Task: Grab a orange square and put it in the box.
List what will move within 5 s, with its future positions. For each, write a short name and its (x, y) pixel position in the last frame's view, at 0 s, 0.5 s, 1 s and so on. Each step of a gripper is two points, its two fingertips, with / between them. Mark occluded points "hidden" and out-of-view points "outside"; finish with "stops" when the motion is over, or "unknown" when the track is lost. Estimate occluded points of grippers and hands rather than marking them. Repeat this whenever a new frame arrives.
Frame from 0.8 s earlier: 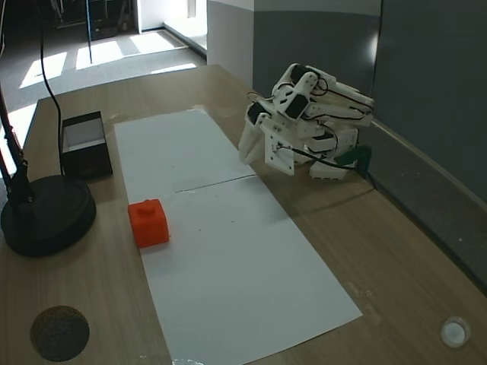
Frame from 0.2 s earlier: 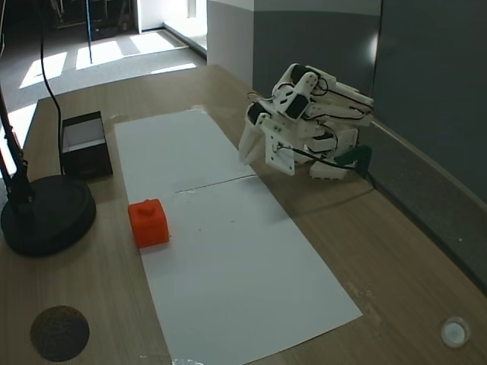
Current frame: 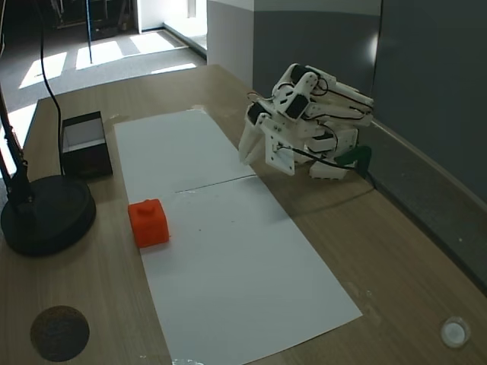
orange cube: (148, 223) (148, 223) (148, 223) (148, 223) (148, 223) (148, 223) (148, 223) (150, 223) (142, 188) (119, 100) (102, 60)
white robot gripper: (242, 161)/(247, 163) (242, 161)/(247, 163) (231, 157)/(236, 160) (215, 100)/(231, 126) (158, 146)/(193, 154) (121, 184)/(169, 182) (121, 207)/(171, 202) (127, 222)/(173, 216) (123, 191)/(159, 189) (106, 100)/(129, 106) (92, 57)/(107, 69)

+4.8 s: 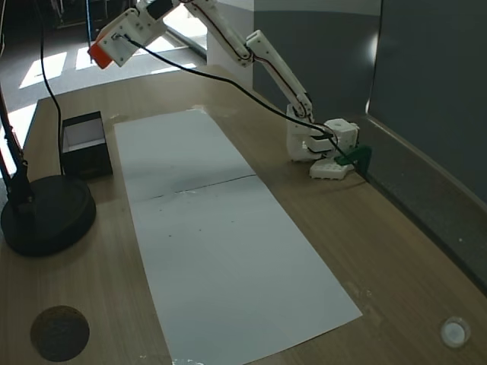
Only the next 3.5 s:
orange cube: (106, 48) (96, 79) (86, 111) (86, 126) (89, 138) stops
white robot gripper: (95, 45)/(111, 56) (87, 76)/(101, 88) (79, 107)/(92, 119) (81, 101)/(95, 114) (86, 85)/(101, 100) (138, 64)/(149, 76) (202, 42)/(208, 50) (253, 24)/(255, 29)

